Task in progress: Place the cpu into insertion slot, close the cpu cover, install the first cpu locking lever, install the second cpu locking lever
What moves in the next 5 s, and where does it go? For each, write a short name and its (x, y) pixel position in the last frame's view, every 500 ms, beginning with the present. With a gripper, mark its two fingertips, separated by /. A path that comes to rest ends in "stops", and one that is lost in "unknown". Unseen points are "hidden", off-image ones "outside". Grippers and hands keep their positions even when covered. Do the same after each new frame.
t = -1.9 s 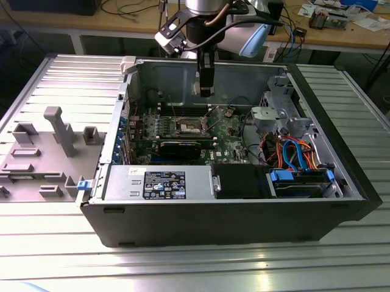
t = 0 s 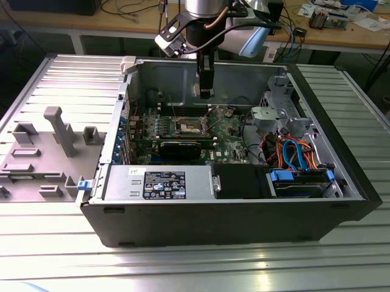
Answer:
silver square CPU: (203, 91) (203, 92) (202, 92) (202, 92) (201, 93) (200, 94) (199, 95) stops
gripper: (204, 97)/(203, 86) (204, 98)/(203, 86) (204, 98)/(203, 86) (204, 98)/(203, 87) (204, 98)/(203, 87) (200, 102)/(200, 90) stops

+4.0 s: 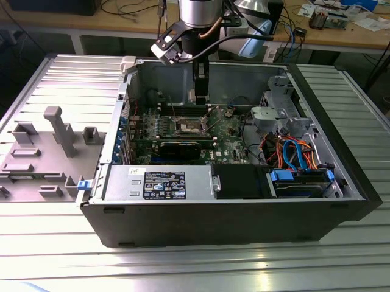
silver square CPU: (199, 97) (199, 97) (198, 98) (197, 101) (197, 102) (197, 102) (197, 102) (197, 103) stops
gripper: (200, 103)/(199, 91) (200, 103)/(199, 92) (200, 104)/(199, 93) (199, 107)/(198, 96) (199, 108)/(198, 96) (199, 108)/(198, 96) (199, 109)/(198, 97) (199, 109)/(198, 97) (199, 110)/(198, 98) stops

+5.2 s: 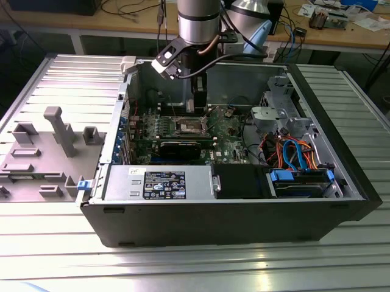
silver square CPU: (197, 106) (196, 108) (196, 109) (196, 111) (196, 112) (196, 113) (195, 114) stops
gripper: (198, 113)/(197, 101) (198, 114)/(197, 102) (198, 116)/(197, 104) (198, 117)/(197, 105) (198, 118)/(197, 106) (198, 119)/(197, 108) stops

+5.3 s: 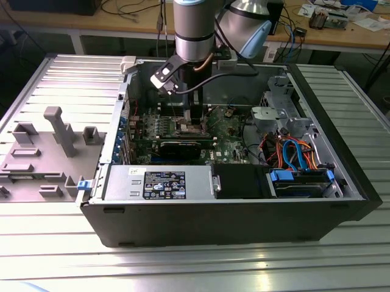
silver square CPU: (194, 117) (193, 120) (192, 122) (191, 123) stops
gripper: (195, 122)/(194, 111) (195, 125)/(194, 114) (193, 128)/(192, 117) (193, 129)/(192, 117) (192, 129)/(191, 118) (192, 130)/(191, 119) stops

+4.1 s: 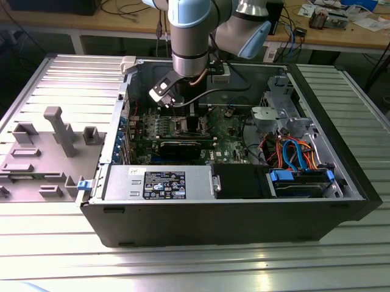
gripper: (192, 133)/(191, 121) (192, 132)/(191, 121) (192, 132)/(191, 121) (192, 132)/(191, 121) (192, 132)/(191, 121) (192, 133)/(191, 120) (192, 133)/(191, 120) (192, 131)/(191, 118) (192, 128)/(191, 115) (191, 125)/(191, 117) (190, 123)/(190, 120)

